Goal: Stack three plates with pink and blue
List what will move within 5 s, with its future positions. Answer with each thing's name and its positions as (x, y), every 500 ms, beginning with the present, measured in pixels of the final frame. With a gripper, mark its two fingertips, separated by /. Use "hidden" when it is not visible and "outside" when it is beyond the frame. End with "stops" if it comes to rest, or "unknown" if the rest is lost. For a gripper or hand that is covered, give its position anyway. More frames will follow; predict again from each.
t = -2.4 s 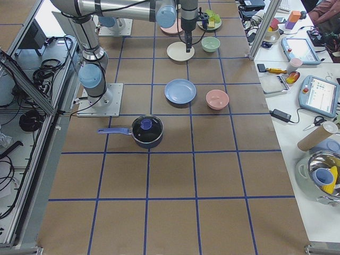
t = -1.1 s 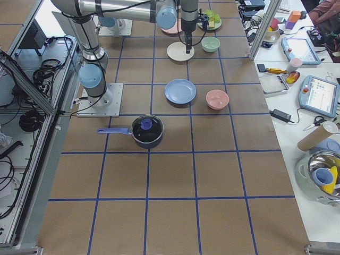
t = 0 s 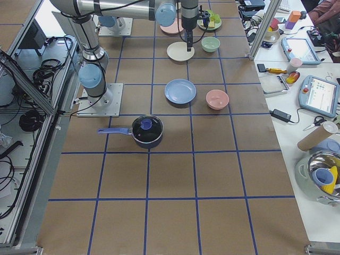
pink plate: (172, 26) (172, 26) (172, 26) (172, 26) (172, 26) hidden hidden hidden (184, 31) (183, 39) (181, 48)
robot's left gripper: outside outside outside/(182, 3) (177, 18)/(177, 25) (172, 28)/(172, 35) (171, 33)/(171, 35) (173, 32)/(173, 32) (179, 30)/(179, 31) (184, 36)/(184, 36) (185, 46)/(185, 47) (184, 50)/(183, 54)
robot's right gripper: (188, 40)/(189, 51) (189, 39)/(190, 50) (188, 39)/(189, 50) (188, 41)/(188, 51) (187, 42)/(188, 53) (187, 44)/(188, 55) (186, 61)/(186, 73) (184, 74)/(184, 86) (180, 88)/(179, 100) (179, 94)/(178, 106) (179, 97)/(178, 106)

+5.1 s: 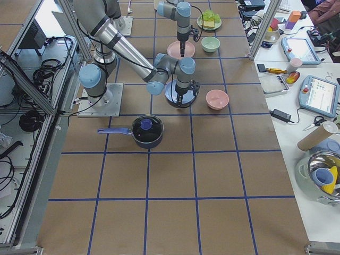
blue plate: (180, 91) (180, 90) (180, 89) (180, 87) (180, 84) (181, 78) (182, 65) (183, 55) (182, 48) stops
robot's left gripper: (183, 50)/(183, 55) (184, 36)/(184, 45) (186, 17)/(186, 25) outside/(183, 4) outside outside stops
robot's right gripper: (179, 98)/(178, 106) (179, 100)/(178, 104) (179, 100)/(179, 102) (179, 98)/(179, 100) (179, 95)/(178, 95) (179, 87)/(179, 87) (181, 74)/(181, 75) (181, 58)/(180, 58) (179, 52)/(179, 52) stops

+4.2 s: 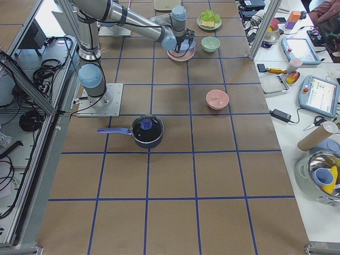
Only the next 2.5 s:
robot's right gripper: (178, 51)/(178, 52) (177, 53)/(177, 54) (177, 52)/(177, 54) (182, 49)/(180, 57) (190, 48)/(188, 59) (198, 44)/(198, 56)

